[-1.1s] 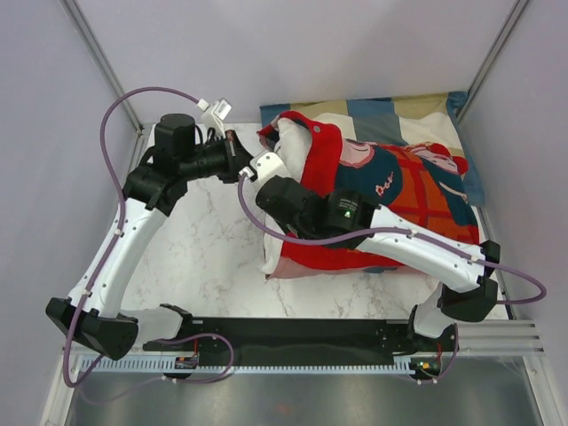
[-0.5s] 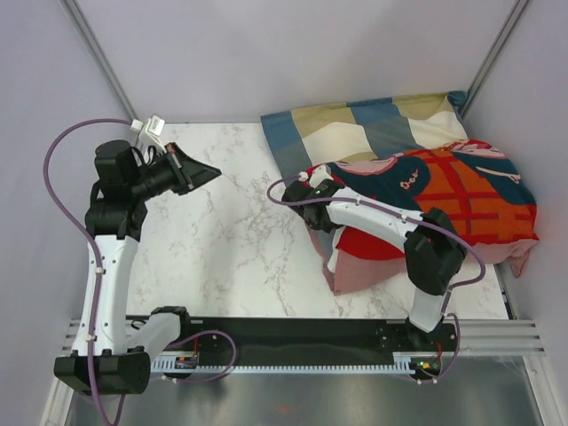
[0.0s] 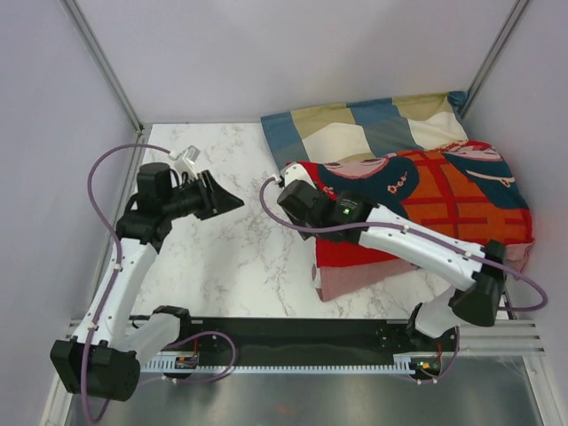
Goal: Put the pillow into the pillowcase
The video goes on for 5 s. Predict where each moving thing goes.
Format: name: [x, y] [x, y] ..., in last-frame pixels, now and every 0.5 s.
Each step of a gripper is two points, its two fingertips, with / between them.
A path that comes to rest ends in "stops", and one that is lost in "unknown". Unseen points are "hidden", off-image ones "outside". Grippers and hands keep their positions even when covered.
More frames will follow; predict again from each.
red patterned pillowcase: [415, 213] [414, 214] [413, 214] [413, 214] [378, 225] [338, 236] [318, 238] [317, 240] [317, 245] stops
robot's left gripper: [236, 205]/[243, 202] [282, 219]/[299, 217] [317, 226]/[327, 225] [328, 226]/[328, 226] [271, 203]/[271, 203] [216, 227]/[216, 227] [185, 229]/[188, 226] [187, 166]/[206, 156] [251, 229]/[258, 225] [212, 207]/[234, 200] [187, 212]/[215, 214]
robot's right gripper: [306, 222]/[320, 213] [330, 213]/[355, 204] [353, 208]/[379, 203] [356, 208]/[381, 204] [360, 206]/[385, 203] [361, 223]/[388, 223] [367, 216]/[397, 219] [351, 171]/[376, 175] [351, 219]/[356, 224] [370, 189]/[394, 196] [406, 207]/[437, 210]

